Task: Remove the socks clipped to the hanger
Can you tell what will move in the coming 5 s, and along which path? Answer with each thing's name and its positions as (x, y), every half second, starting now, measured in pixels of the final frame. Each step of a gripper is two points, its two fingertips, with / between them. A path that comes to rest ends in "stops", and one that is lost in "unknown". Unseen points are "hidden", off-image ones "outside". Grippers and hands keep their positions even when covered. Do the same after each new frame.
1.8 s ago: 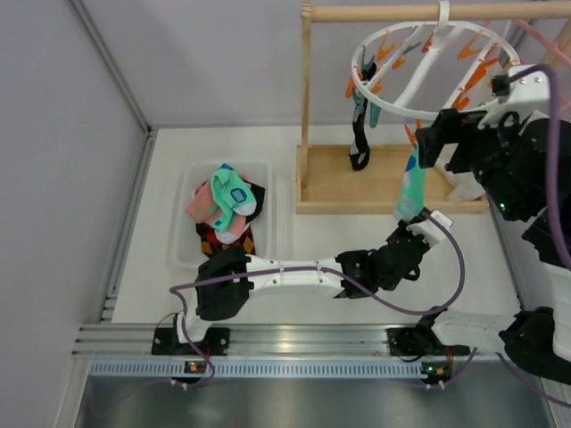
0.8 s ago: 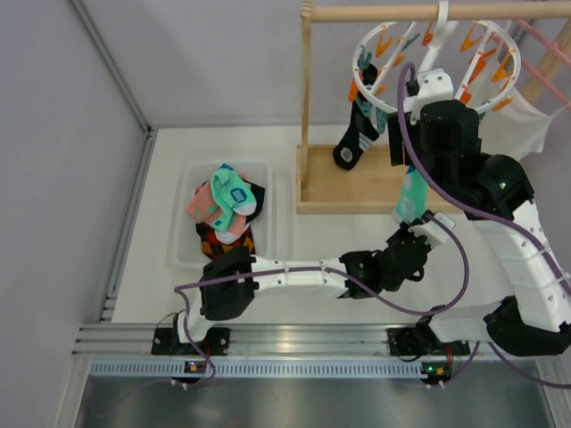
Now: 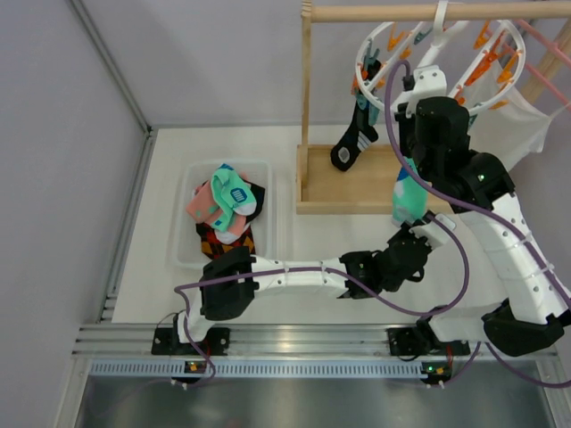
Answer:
mint green sock with blue marks: (408, 192) (375, 237) (311, 211) (259, 199) (241, 195) (244, 197) (242, 195) (240, 192) stops
left gripper: (407, 220)/(413, 223) (370, 223)/(376, 227) (293, 193)/(301, 196) (244, 179)/(250, 182) (231, 179)/(237, 180) (238, 186)/(245, 185) (219, 182)/(248, 181) (251, 172)/(295, 178) (299, 165)/(347, 179) (330, 150)/(371, 167) (340, 135)/(365, 145)
right gripper: (404, 154)/(414, 157) (407, 156)/(425, 159) (419, 159)/(440, 164) (422, 178)/(446, 183) (421, 190)/(446, 195) (418, 196)/(442, 201) (419, 199)/(442, 205) (430, 209)/(455, 216) (438, 224)/(464, 230) (436, 244)/(462, 247) (430, 258)/(456, 259)

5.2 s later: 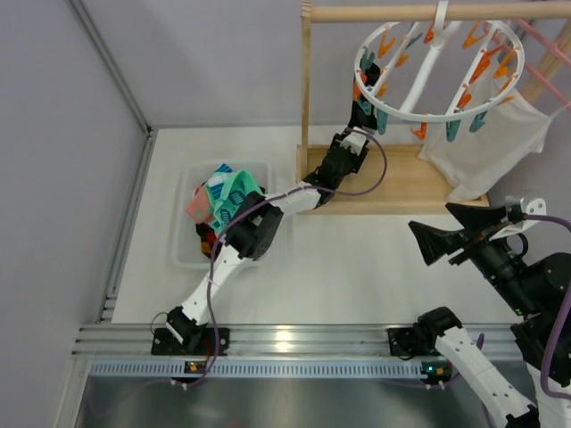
black sock with grey stripes: (360, 119) (359, 120) (362, 122) (375, 139) (400, 168) (423, 194) (442, 204) (448, 207) stops
white round clip hanger: (439, 69) (440, 68) (437, 69) (436, 69) (441, 71) (442, 69) (423, 69) (425, 70) stops
left gripper: (352, 133)/(361, 137) (350, 138)/(358, 142) (352, 149)/(360, 152) (371, 178)/(378, 181) (403, 228)/(410, 231) (428, 259)/(436, 261) (444, 269)/(451, 271) stops
right gripper: (426, 264)/(452, 263) (426, 265)/(452, 263) (427, 265)/(453, 264) (443, 264)/(469, 265) (462, 254)/(490, 259) (459, 224)/(488, 229) (431, 185)/(460, 189) (418, 161)/(448, 165) (411, 156)/(448, 155) (401, 149)/(450, 146) (408, 138)/(448, 138)

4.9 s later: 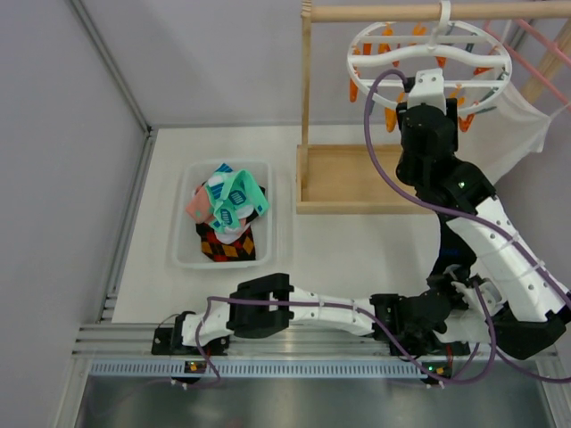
black sock with grey stripes: (448, 209) (445, 218) (426, 261) (373, 236) (291, 189) (234, 185) (228, 196) (231, 219) (233, 224) stops
left gripper: (448, 270)/(455, 273) (448, 271)/(455, 274) (422, 266)/(429, 268) (366, 237)/(373, 241) (277, 183)/(284, 185) (224, 179)/(231, 179) (218, 184)/(225, 185) (218, 194)/(225, 196) (227, 208)/(234, 210) (227, 208)/(236, 210) (169, 174)/(215, 158)
right gripper: (406, 138)/(450, 138) (419, 136)/(437, 136) (404, 147)/(455, 145) (414, 172)/(440, 176) (423, 201)/(448, 206) (415, 202)/(439, 207) (408, 203)/(432, 207) (402, 207)/(426, 211) (396, 216)/(419, 218) stops

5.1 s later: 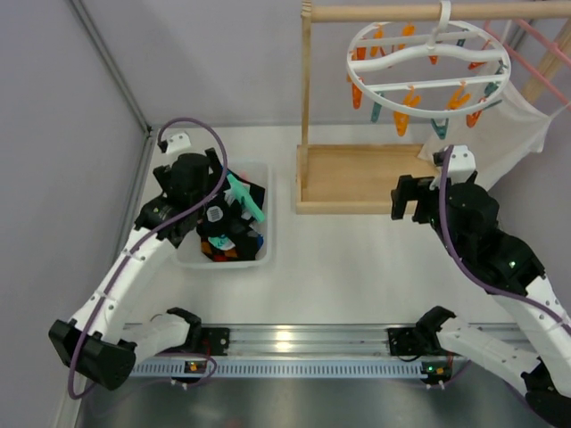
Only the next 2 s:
left gripper: (161, 169)/(212, 151) (168, 174)/(210, 168) (162, 205)/(190, 198) (154, 228)/(176, 218) (151, 236)/(171, 226)
right gripper: (393, 218)/(417, 221) (406, 220)/(429, 224) (425, 242)/(448, 247) (435, 258)/(458, 263) (439, 261)/(462, 267)

